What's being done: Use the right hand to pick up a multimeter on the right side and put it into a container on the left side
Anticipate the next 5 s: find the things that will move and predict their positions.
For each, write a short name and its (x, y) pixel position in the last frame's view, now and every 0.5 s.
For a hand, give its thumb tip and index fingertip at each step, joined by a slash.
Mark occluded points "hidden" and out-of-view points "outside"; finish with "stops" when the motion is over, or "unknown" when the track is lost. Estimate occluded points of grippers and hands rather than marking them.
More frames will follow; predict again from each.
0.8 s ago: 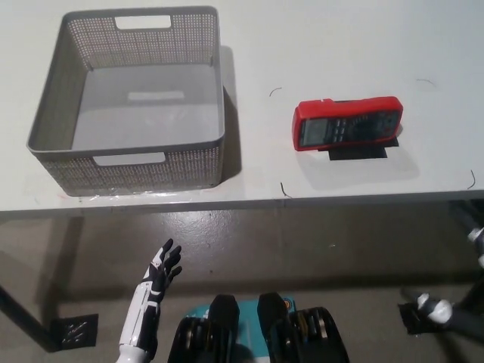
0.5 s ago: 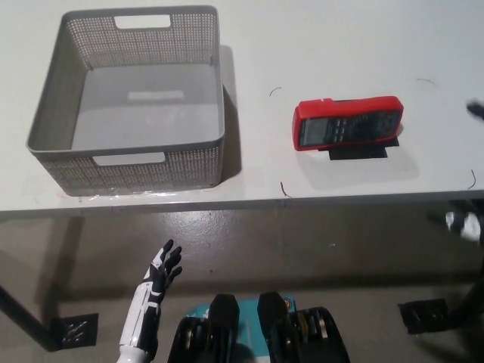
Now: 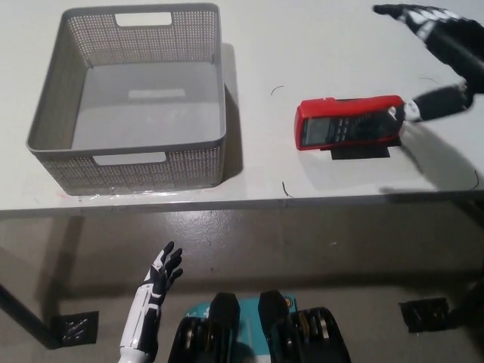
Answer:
red multimeter: (350, 123) (350, 123) (350, 123) (350, 123) (349, 121) (350, 113) (373, 106) (383, 98) (363, 80) (298, 29) (244, 4)
left robot hand: (162, 264)/(172, 242) (167, 264)/(178, 242) (170, 264)/(181, 242) (174, 267)/(185, 245) (177, 266)/(187, 244) (178, 267)/(189, 245) (178, 270)/(189, 248) (178, 273)/(189, 251) (178, 275)/(189, 254) (178, 286)/(188, 264) (182, 288)/(193, 266)
right robot hand: (377, 115)/(374, 8) (350, 108)/(346, 33) (338, 117)/(333, 67) (340, 135)/(345, 92) (341, 137)/(347, 96) (345, 130)/(355, 92) (365, 117)/(383, 93) (379, 101)/(391, 90) (368, 76)/(366, 70) (310, 17)/(298, 18) (257, 0)/(239, 0)

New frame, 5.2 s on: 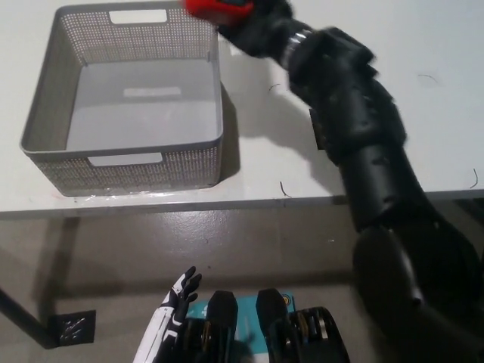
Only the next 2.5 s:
red multimeter: (216, 0) (150, 76) (151, 100) (148, 126) stops
left robot hand: (184, 289)/(194, 267) (186, 292)/(197, 270) (191, 293)/(203, 271) (200, 293)/(213, 271) stops
right robot hand: (225, 0)/(208, 0) (147, 76)/(169, 71) (145, 81)/(172, 53) (152, 38)/(185, 2) (200, 3)/(234, 0) (287, 17)/(309, 0)

